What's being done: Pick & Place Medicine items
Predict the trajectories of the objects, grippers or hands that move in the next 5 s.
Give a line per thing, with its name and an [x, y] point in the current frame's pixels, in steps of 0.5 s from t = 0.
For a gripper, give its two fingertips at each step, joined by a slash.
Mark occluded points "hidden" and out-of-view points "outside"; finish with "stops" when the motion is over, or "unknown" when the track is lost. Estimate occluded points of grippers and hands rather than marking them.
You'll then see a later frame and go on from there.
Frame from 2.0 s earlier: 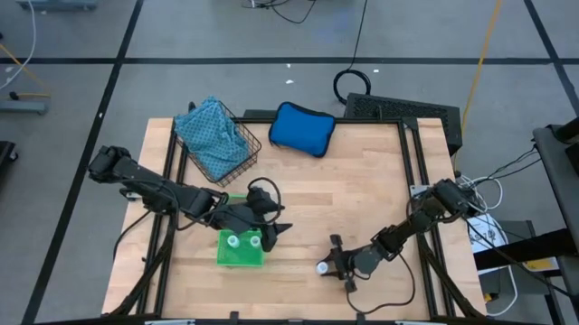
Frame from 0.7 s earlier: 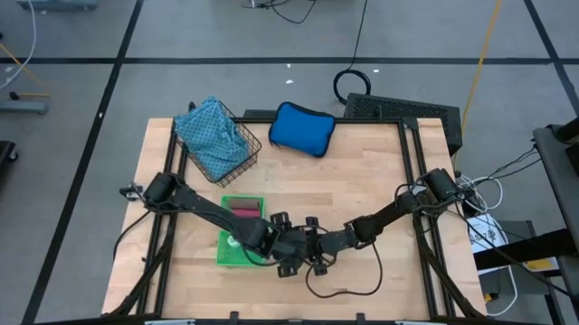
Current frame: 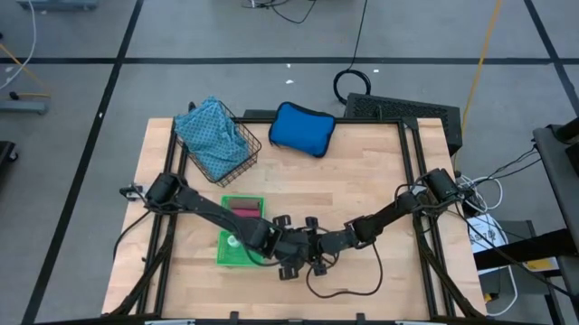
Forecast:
robot's left gripper: [297, 241]/[298, 251] [295, 242]/[296, 250] [258, 245]/[261, 253] [241, 249]/[245, 256] [245, 249]/[249, 255] [244, 243]/[252, 259] [237, 219]/[239, 243] [210, 156]/[215, 182] [231, 176]/[231, 198] stops
robot's right gripper: [294, 254]/[293, 247] [294, 256]/[292, 244] [299, 254]/[297, 238] [306, 251]/[304, 235] [306, 251]/[304, 235] [306, 251]/[304, 236] [321, 243]/[318, 227] [375, 211]/[370, 193] [383, 197]/[380, 181] [373, 201]/[371, 186] [367, 208]/[365, 193]

